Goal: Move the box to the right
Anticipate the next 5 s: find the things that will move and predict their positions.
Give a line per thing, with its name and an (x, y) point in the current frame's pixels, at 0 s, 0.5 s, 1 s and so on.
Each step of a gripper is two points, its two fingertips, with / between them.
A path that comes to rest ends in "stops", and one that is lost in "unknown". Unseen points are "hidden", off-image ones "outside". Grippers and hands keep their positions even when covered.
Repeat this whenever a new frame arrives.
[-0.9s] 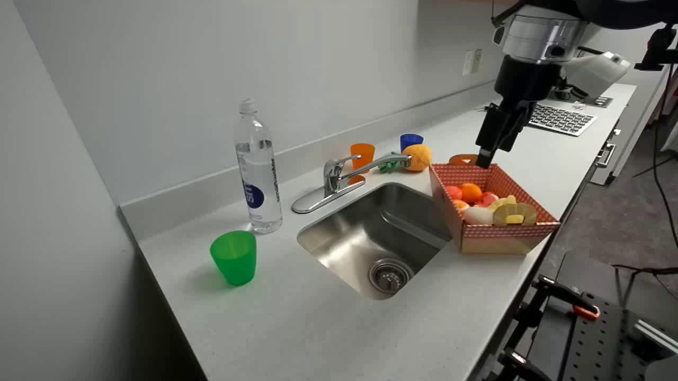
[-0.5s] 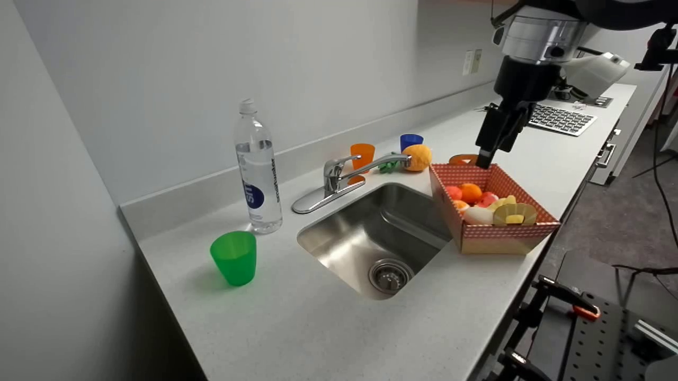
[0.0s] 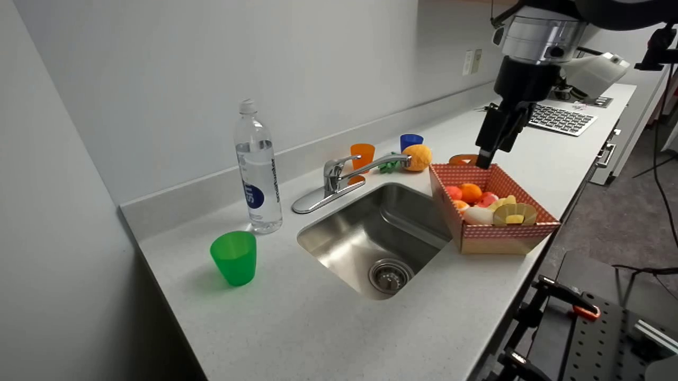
red checkered box of toy food: (490, 207) (490, 207) (490, 207) (490, 207) (490, 207) (490, 207) (490, 207) (492, 207) (498, 206) (506, 202) (511, 197)
gripper: (503, 149)/(483, 166) (503, 149)/(483, 166) (498, 146)/(476, 161) (476, 157)/(448, 167) (455, 179)/(427, 190) (440, 193)/(418, 210) (440, 207)/(423, 224) (446, 223)/(441, 230) (461, 213)/(461, 213) (483, 202)/(483, 202) (497, 198)/(497, 198)

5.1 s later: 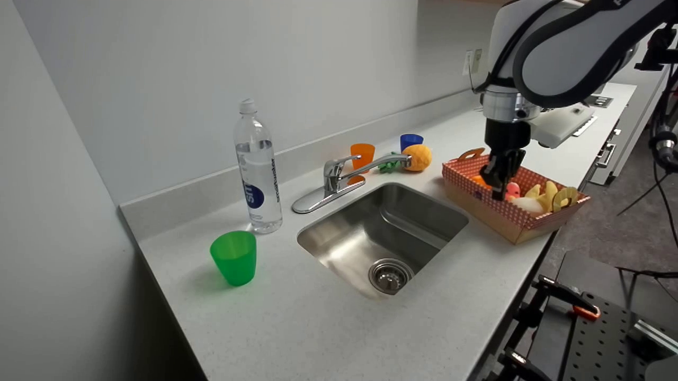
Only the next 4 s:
red checkered box of toy food: (512, 197) (512, 197) (512, 197) (512, 197) (512, 197) (513, 196) (516, 194) (522, 189) (527, 186)
gripper: (498, 197)/(497, 198) (503, 195)/(503, 195) (506, 194)/(506, 194) (513, 192)/(513, 192) (510, 195)/(510, 196) (499, 211)/(499, 211) (507, 214)/(506, 214) (527, 206)/(527, 206) (535, 203)/(533, 205)

